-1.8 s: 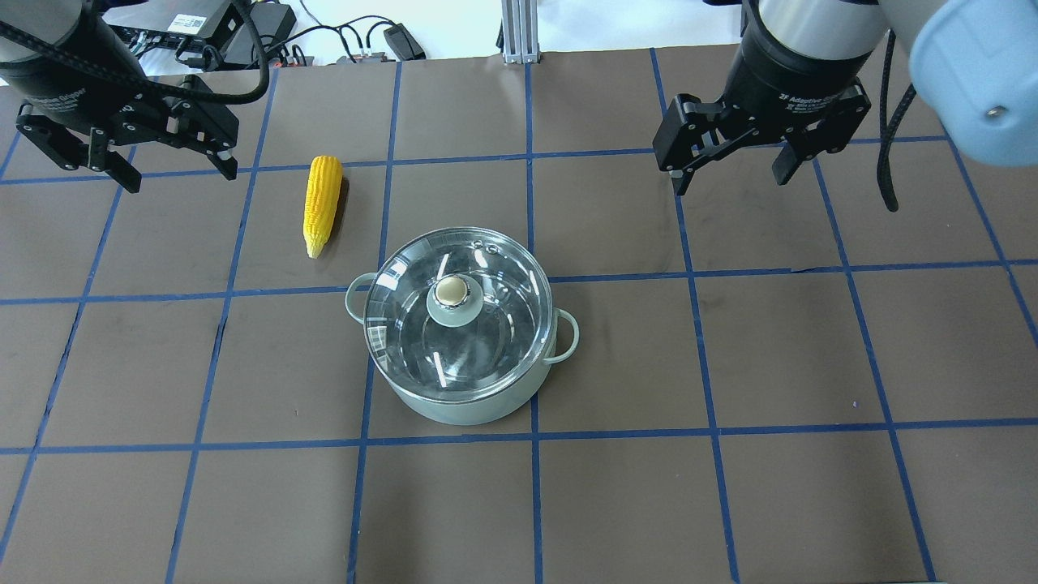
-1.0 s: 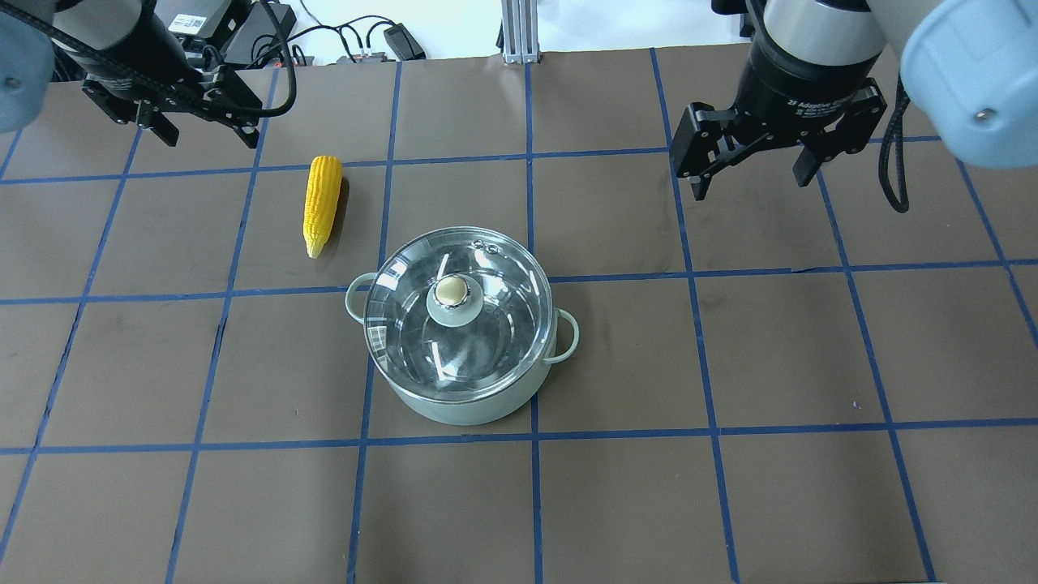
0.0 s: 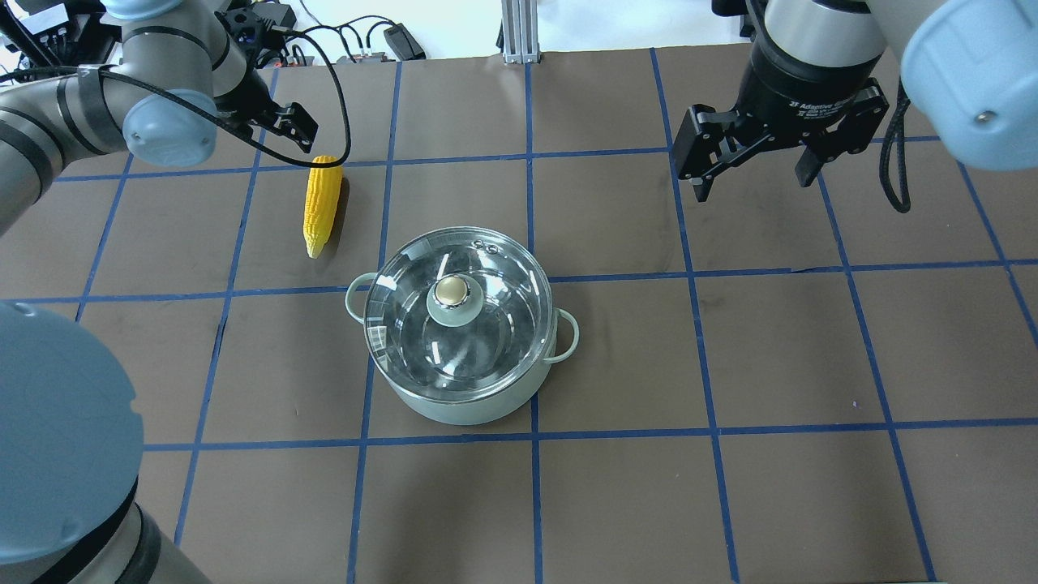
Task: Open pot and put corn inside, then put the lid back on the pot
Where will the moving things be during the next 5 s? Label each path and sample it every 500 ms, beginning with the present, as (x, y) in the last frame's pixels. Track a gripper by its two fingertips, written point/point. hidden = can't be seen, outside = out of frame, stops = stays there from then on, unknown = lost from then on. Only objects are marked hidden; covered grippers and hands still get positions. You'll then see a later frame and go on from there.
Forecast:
yellow corn cob: (323, 204) (323, 204) (323, 204) (323, 204) (321, 205) (313, 204) (282, 197) (233, 195) (207, 201) (203, 206) (202, 209)
robot's left gripper: (261, 144)/(313, 153) (273, 162)/(324, 170) (286, 172)/(336, 176) (299, 184)/(347, 187) (305, 192)/(350, 195) (313, 192)/(336, 194) (280, 180)/(305, 182) (229, 175)/(254, 178) (214, 179)/(241, 181) (206, 182)/(234, 183) (203, 187)/(231, 189)
robot's right gripper: (700, 195)/(795, 182) (699, 194)/(792, 180) (696, 195)/(788, 182) (694, 193)/(785, 181) (691, 195)/(780, 184) (682, 165)/(770, 160) (699, 124)/(787, 123) (699, 117)/(785, 117) (710, 109)/(794, 106) (640, 141)/(723, 134) (478, 195)/(557, 199)

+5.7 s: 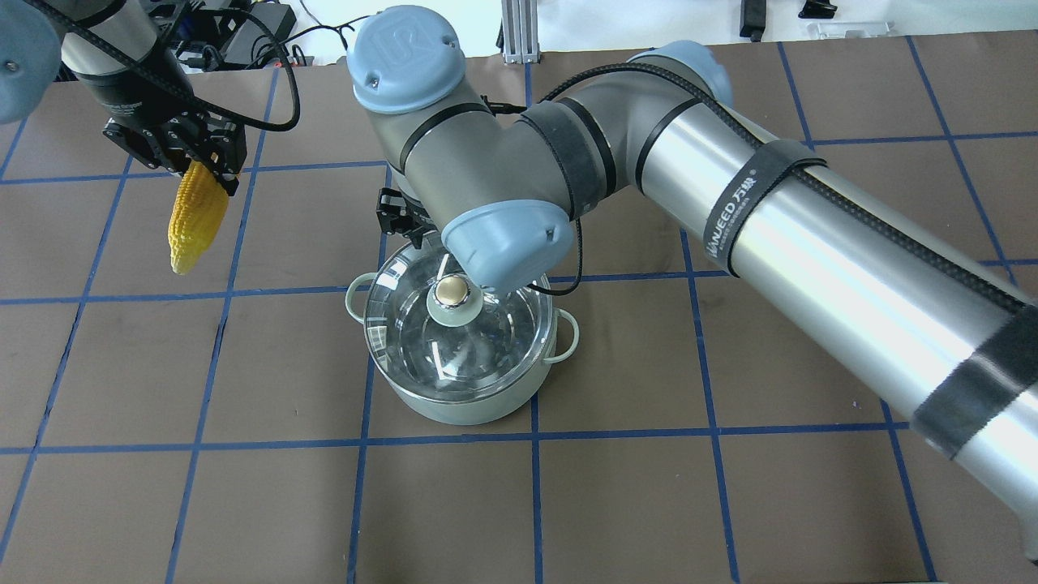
yellow corn cob: (200, 213) (200, 213) (201, 213) (203, 213) (206, 214) (222, 214) (237, 214) (266, 216) (340, 232) (405, 266) (444, 302)
glass pot lid with knob: (457, 313) (457, 313) (457, 313) (457, 313) (461, 310) (485, 286) (509, 263) (544, 237) (627, 209) (713, 194) (728, 197)
robot's left gripper: (207, 189)/(235, 190) (209, 187)/(237, 189) (210, 188)/(237, 189) (211, 189)/(238, 191) (212, 191)/(239, 192) (212, 190)/(239, 191) (218, 188)/(245, 189) (286, 197)/(314, 197) (369, 214)/(396, 214) (424, 261)/(449, 262) (451, 286)/(476, 287)
robot's right gripper: (424, 238)/(496, 244) (422, 270)/(487, 272) (428, 288)/(486, 289) (433, 296)/(484, 297) (435, 298)/(474, 299) (434, 298)/(472, 300) (453, 261)/(493, 265) (531, 206)/(575, 212) (648, 170)/(694, 174) (715, 169)/(762, 171) (717, 171)/(763, 174)

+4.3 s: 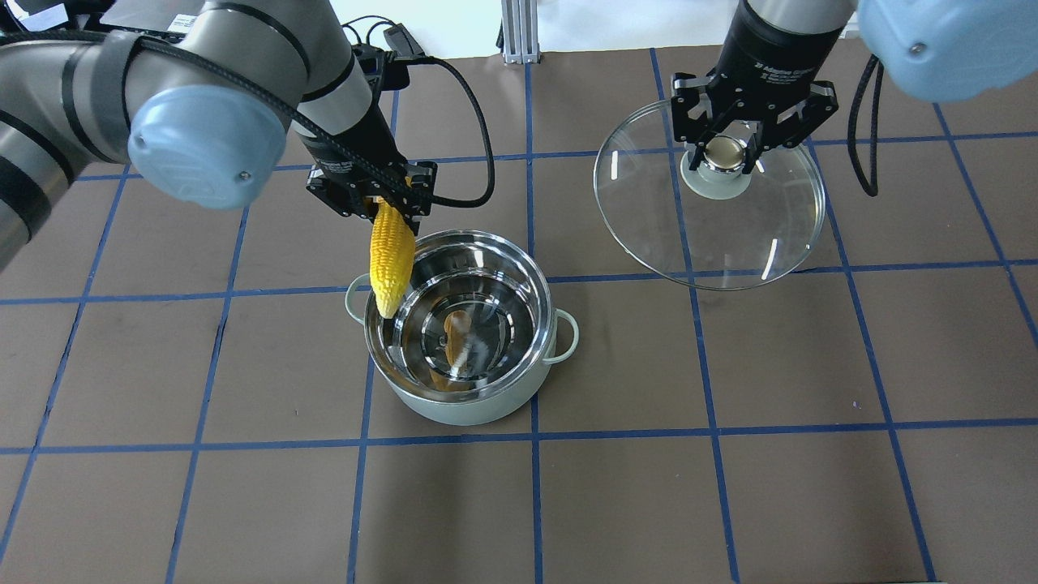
yellow corn cob: (392, 255) (432, 291) (451, 312) (454, 321) stops
glass pot lid with knob: (709, 193) (723, 196) (733, 198) (738, 199) (744, 203) (749, 210) (705, 223) (632, 244) (538, 278) (487, 304) (465, 316)
robot's left gripper: (407, 247)/(433, 246) (448, 281)/(472, 282) (453, 292)/(477, 293) (446, 291)/(480, 293) (398, 265)/(463, 272) (328, 176)/(400, 177) (219, 135)/(299, 136) (165, 125)/(251, 125) (152, 107)/(241, 111) (170, 131)/(256, 134) (202, 136)/(283, 134)
robot's right gripper: (708, 167)/(754, 170) (717, 170)/(764, 173) (719, 173)/(766, 175) (722, 171)/(769, 173) (728, 171)/(777, 173) (734, 179)/(784, 181) (717, 185)/(767, 188) (625, 206)/(674, 212) (522, 244)/(568, 249) (465, 279)/(506, 284) (445, 292)/(484, 297)

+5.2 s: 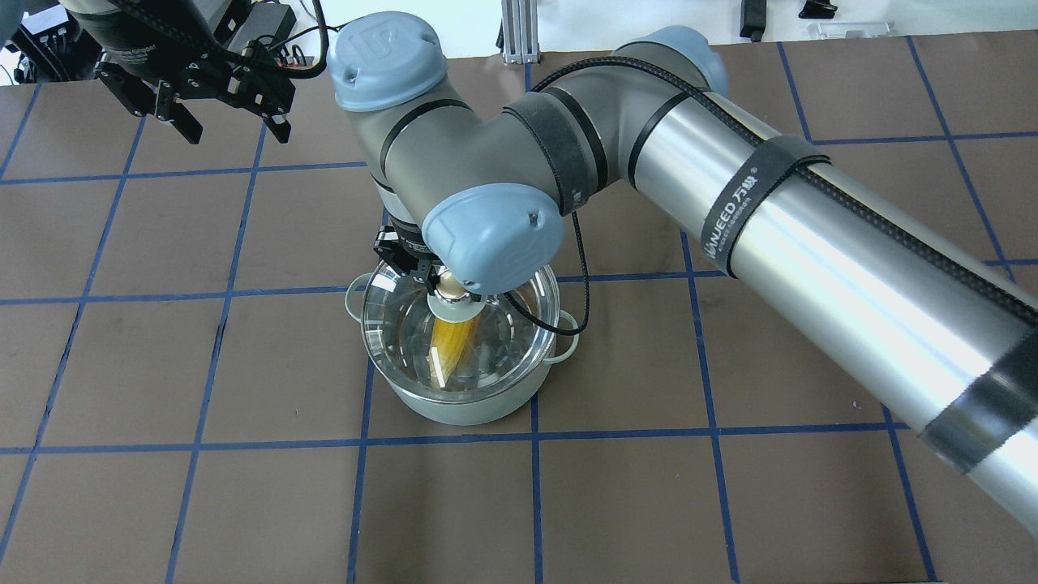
robot's left gripper: (204, 138)/(284, 136) (206, 140)/(287, 138) (207, 142)/(287, 140) (207, 143)/(286, 142) (206, 146)/(286, 145) (197, 143)/(278, 143) (176, 143)/(262, 142) (164, 149)/(253, 148) (165, 153)/(254, 151) (164, 154)/(253, 153) (151, 148)/(243, 147)
robot's right gripper: (439, 291)/(478, 297) (435, 288)/(473, 294) (434, 288)/(472, 294) (432, 289)/(469, 294) (432, 289)/(469, 295) (434, 292)/(471, 297) (434, 293)/(471, 298) (434, 298)/(471, 303) (432, 300)/(469, 305) (426, 296)/(476, 303) (430, 268)/(502, 280)

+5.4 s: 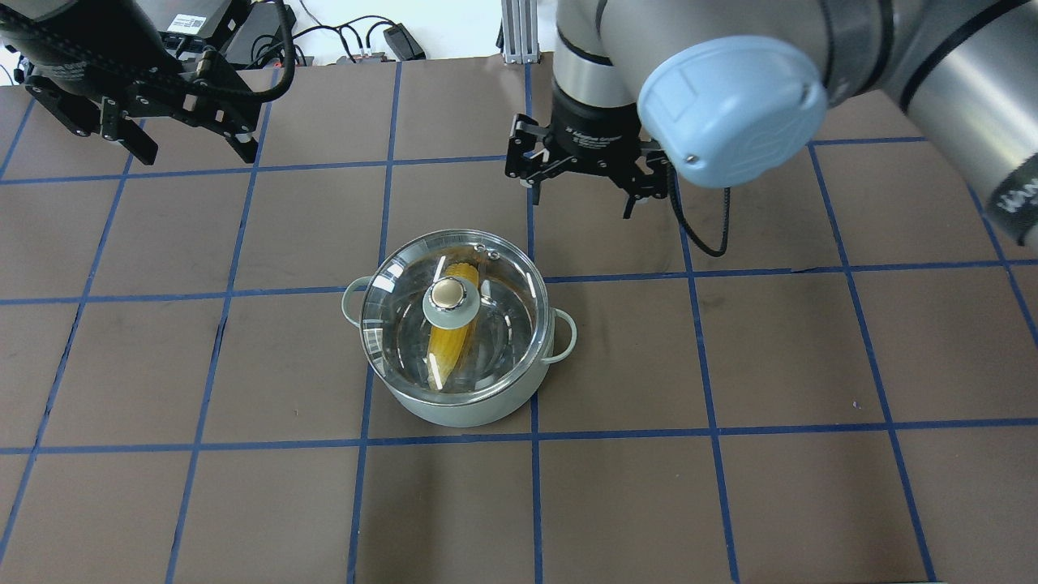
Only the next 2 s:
robot's left gripper: (158, 156)/(250, 154) (169, 156)/(260, 150) (170, 158)/(260, 153) (160, 163)/(253, 158) (136, 164)/(233, 162)
robot's right gripper: (521, 207)/(603, 221) (649, 172)/(738, 176) (698, 160)/(786, 159) stops

